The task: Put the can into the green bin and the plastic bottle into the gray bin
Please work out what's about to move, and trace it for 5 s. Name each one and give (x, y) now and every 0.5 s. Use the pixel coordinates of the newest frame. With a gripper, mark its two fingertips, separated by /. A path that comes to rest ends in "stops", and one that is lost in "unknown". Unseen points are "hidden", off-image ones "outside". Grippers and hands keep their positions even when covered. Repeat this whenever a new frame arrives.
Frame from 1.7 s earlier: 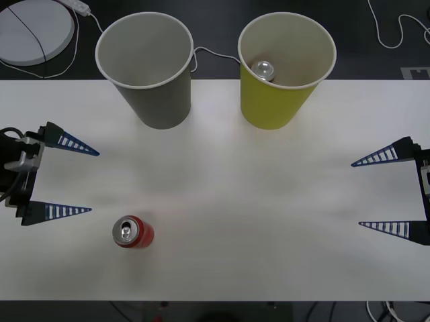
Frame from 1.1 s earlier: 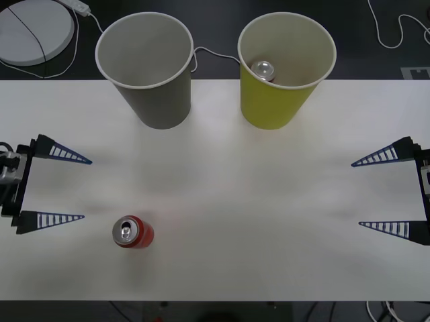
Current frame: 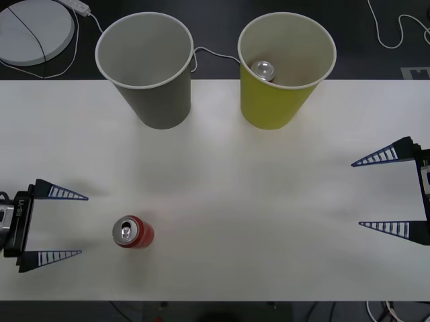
red soda can: (133, 232) (133, 232) (133, 232) (133, 232) (133, 232) (140, 229) (137, 222) (133, 215) (110, 194) (94, 176) (95, 162)
robot's left gripper: (81, 251)/(87, 202) (92, 261)/(98, 213) (114, 262)/(117, 215) (135, 257)/(134, 211) (152, 253)/(150, 208) (155, 242)/(154, 218) (155, 232)/(154, 222) (145, 222)/(145, 212) (120, 202)/(120, 193) (102, 184)/(103, 175) (96, 168)/(96, 158)

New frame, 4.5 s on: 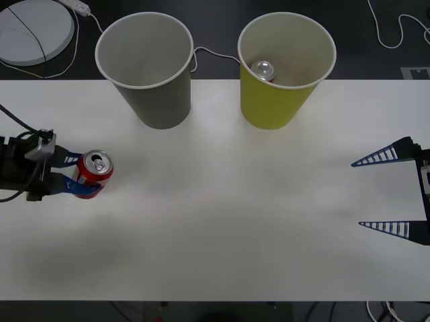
red soda can: (93, 174) (95, 161) (98, 147) (131, 109) (176, 66) (240, 24) (287, 7) (307, 9) (293, 76) (286, 87) (284, 90)
robot's left gripper: (101, 183)/(102, 173) (97, 167)/(97, 158) (109, 157)/(108, 147) (133, 124)/(131, 114) (185, 83)/(182, 74) (248, 33)/(242, 25) (302, 9)/(294, 2) (319, 7)/outside (342, 12)/outside (315, 5)/outside (250, 30)/outside

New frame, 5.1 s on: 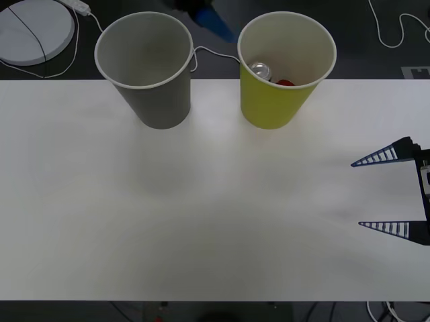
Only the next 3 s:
robot's left gripper: (230, 39)/(211, 2) (165, 79)/(162, 33) (116, 119)/(118, 68) (88, 158)/(92, 105) (75, 188)/(83, 135) (75, 201)/(83, 149) (73, 201)/(81, 149)

